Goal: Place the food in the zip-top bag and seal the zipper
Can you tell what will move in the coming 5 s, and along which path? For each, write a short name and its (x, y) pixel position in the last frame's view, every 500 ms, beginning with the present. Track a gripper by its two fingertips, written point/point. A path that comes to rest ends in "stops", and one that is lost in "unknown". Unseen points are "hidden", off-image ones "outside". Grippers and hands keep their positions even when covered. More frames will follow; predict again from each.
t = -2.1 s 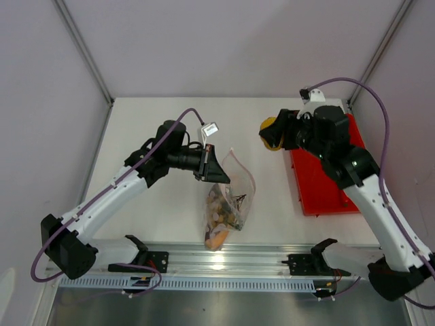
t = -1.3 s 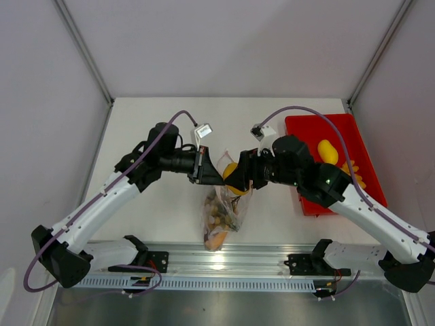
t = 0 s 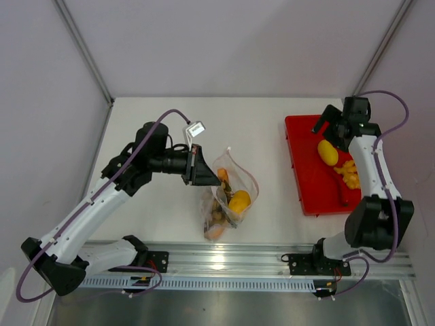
clear zip-top bag: (228, 194) (228, 198) (230, 200) (230, 200) (230, 201) (228, 202) (225, 204) (226, 202) stops
yellow mango: (328, 152) (328, 153) (328, 153) (327, 152) (298, 138) (230, 162) (228, 171) (229, 179) (230, 184) stops
robot's left gripper: (221, 183)/(221, 183) (226, 183)/(226, 183) (230, 182)/(230, 182) (230, 182)/(230, 182) (229, 181)/(229, 181) (227, 181)/(227, 181) stops
robot's right gripper: (313, 132)/(333, 145) (316, 146)/(338, 150) (319, 153)/(340, 154) (323, 150)/(335, 152) (294, 119)/(306, 124) (218, 155)/(228, 154) (218, 165)/(230, 164) (224, 178)/(243, 175) (270, 158)/(295, 164) (338, 170)/(358, 187) (349, 180)/(365, 196)

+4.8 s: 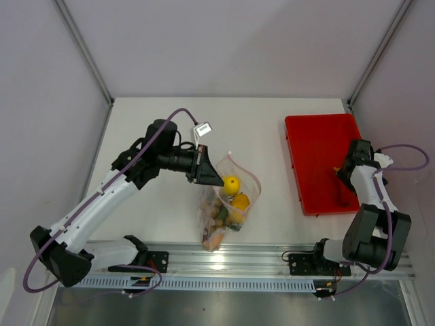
robot's right gripper: (348, 182)/(364, 198) (346, 176)/(363, 190) (344, 178)/(362, 190) (344, 175)/(358, 186) (345, 178)/(347, 179) (340, 168)/(340, 168) (331, 160)/(351, 171) (327, 166)/(338, 178) (333, 163)/(342, 175) (338, 166)/(344, 176) (340, 171)/(345, 180)

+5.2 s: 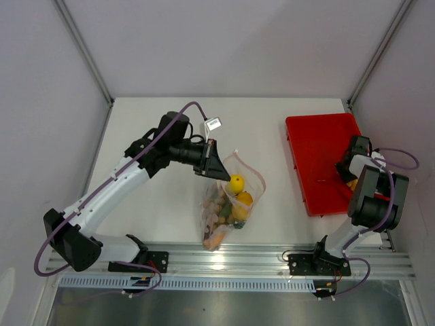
round orange fruit: (242, 205) (242, 205) (242, 205) (242, 205) (242, 205) (242, 205) (242, 207) (240, 210) (237, 213) (241, 209) (241, 210)
knobbly ginger root: (356, 179) (354, 175) (332, 160) (332, 145) (298, 141) (269, 158) (247, 179) (237, 191) (230, 190) stops
robot's right gripper: (341, 173)/(344, 179) (338, 173)/(338, 174) (322, 162)/(322, 163) (324, 152)/(324, 152) (292, 149)/(293, 150) (266, 175)/(267, 175) (249, 194)/(250, 193) (249, 202)/(250, 201) (234, 210)/(246, 198) (284, 153)/(305, 154) (327, 167)/(342, 181)

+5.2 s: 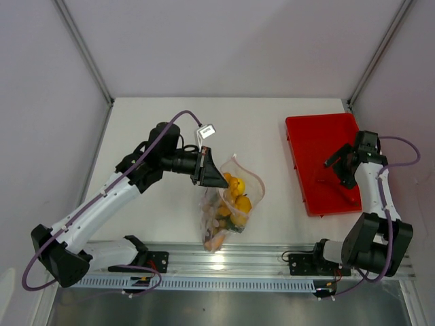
clear zip-top bag: (230, 202) (231, 201) (232, 201) (232, 201) (231, 201) (230, 201) (228, 202) (224, 204) (218, 205) stops
round orange fruit: (241, 210) (241, 210) (243, 209) (243, 209) (242, 210) (241, 209) (239, 211) (234, 213) stops
yellow mango: (237, 186) (237, 186) (238, 185) (239, 185) (238, 185) (237, 186) (235, 187) (229, 189) stops
knobbly ginger root: (230, 191) (230, 190) (232, 190) (232, 190) (231, 190) (230, 190) (227, 193) (220, 199) (214, 208) (214, 211) (212, 212)
red chili pepper: (341, 189) (341, 188) (342, 185) (336, 176) (310, 159) (269, 156) (252, 189) (236, 216) (227, 208) (223, 195) (221, 193)
robot's left gripper: (229, 186)/(229, 186) (230, 185)/(230, 185) (232, 182)/(232, 182) (234, 182)/(234, 182) (232, 183)/(232, 183) (230, 184)/(230, 184) (227, 186)/(227, 186) (219, 194)/(219, 194) (216, 199)/(216, 199) (218, 203)/(218, 203) (218, 199)/(218, 199)
robot's right gripper: (327, 168)/(340, 182) (329, 175)/(338, 189) (335, 175)/(338, 182) (330, 177)/(331, 180) (306, 154)/(309, 156) (260, 163)/(262, 163) (253, 202)/(254, 201) (237, 229)/(238, 230) (227, 208)/(228, 210) (217, 192)/(219, 194) (216, 200)/(225, 201)

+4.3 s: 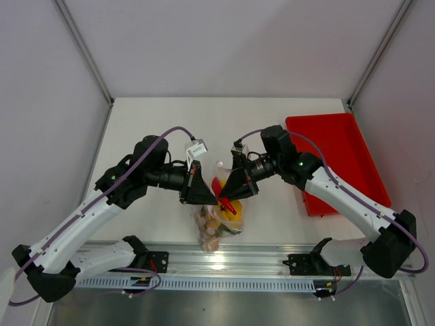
clear zip-top bag: (219, 206) (220, 205) (220, 204) (221, 203) (219, 206) (217, 209) (215, 209) (208, 200) (207, 198) (212, 203) (215, 206)
round orange fruit: (231, 212) (231, 212) (231, 212) (231, 213) (229, 216) (226, 219) (224, 216) (221, 201) (221, 200) (223, 210) (227, 214)
yellow mango: (224, 190) (225, 190) (226, 190) (227, 190) (224, 193) (221, 196) (217, 194) (208, 182) (207, 180) (215, 188) (220, 192)
knobbly ginger root: (215, 211) (213, 211) (211, 212) (209, 212) (208, 216) (207, 220) (205, 220) (200, 209) (199, 206) (201, 212) (204, 216)
red chili pepper: (223, 196) (222, 194) (221, 192) (220, 190) (215, 194) (211, 198) (208, 196) (209, 189) (207, 186) (209, 188) (214, 192)
robot's left gripper: (218, 202)/(218, 202) (218, 201)/(218, 201) (218, 193)/(218, 193) (218, 191)/(218, 191) (216, 199)/(216, 199) (208, 206)/(208, 206) (206, 203)/(206, 203) (206, 181)/(206, 181) (202, 181)/(202, 181) (208, 189)/(208, 189) (213, 193)/(213, 193)
robot's right gripper: (220, 197)/(221, 199) (217, 197)/(223, 199) (230, 185)/(246, 183) (291, 152)/(315, 162) (318, 177)/(337, 193) (313, 183)/(331, 199) (284, 178)/(304, 190) (252, 173)/(266, 172) (238, 187)/(248, 182) (223, 165)/(234, 161) (227, 176)/(234, 173)

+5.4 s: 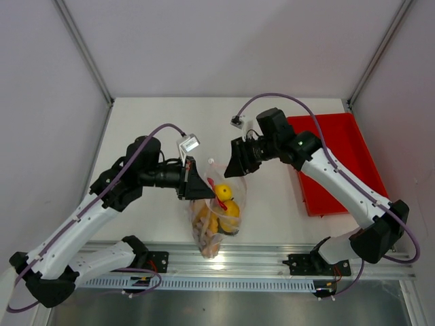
clear zip-top bag: (217, 207) (217, 208) (220, 211) (223, 212) (226, 213) (227, 214) (224, 213) (217, 216) (213, 224) (210, 221) (209, 221)
round orange fruit: (229, 216) (230, 217) (224, 224) (221, 230) (224, 230) (226, 230) (220, 228) (208, 228) (200, 234) (195, 232) (195, 231)
yellow mango: (222, 193) (223, 194) (226, 199) (229, 203) (232, 204) (236, 205) (233, 204) (228, 211) (228, 223) stops
knobbly ginger root: (206, 218) (208, 219) (210, 218) (211, 218) hidden hidden hidden hidden (238, 229) (237, 225) (240, 226)
red chili pepper: (216, 194) (217, 194) (220, 194) (224, 194) (231, 193) (235, 194) (231, 195) (227, 202) (227, 211) stops
robot's left gripper: (215, 195)/(215, 195) (216, 195)/(216, 195) (214, 186)/(219, 192) (221, 186)/(229, 202) (227, 194)/(239, 216) (229, 193)/(247, 212) (230, 199)/(230, 199) (214, 201)/(214, 201) (213, 209)/(213, 209) stops
robot's right gripper: (225, 175)/(229, 173) (220, 179)/(220, 179) (234, 182)/(234, 182) (232, 186)/(232, 186) (237, 187)/(237, 187) (239, 187)/(239, 187) (236, 181)/(242, 184) (253, 157)/(268, 157) (251, 181)/(255, 175) (259, 177)/(260, 167) (250, 191)/(248, 185)

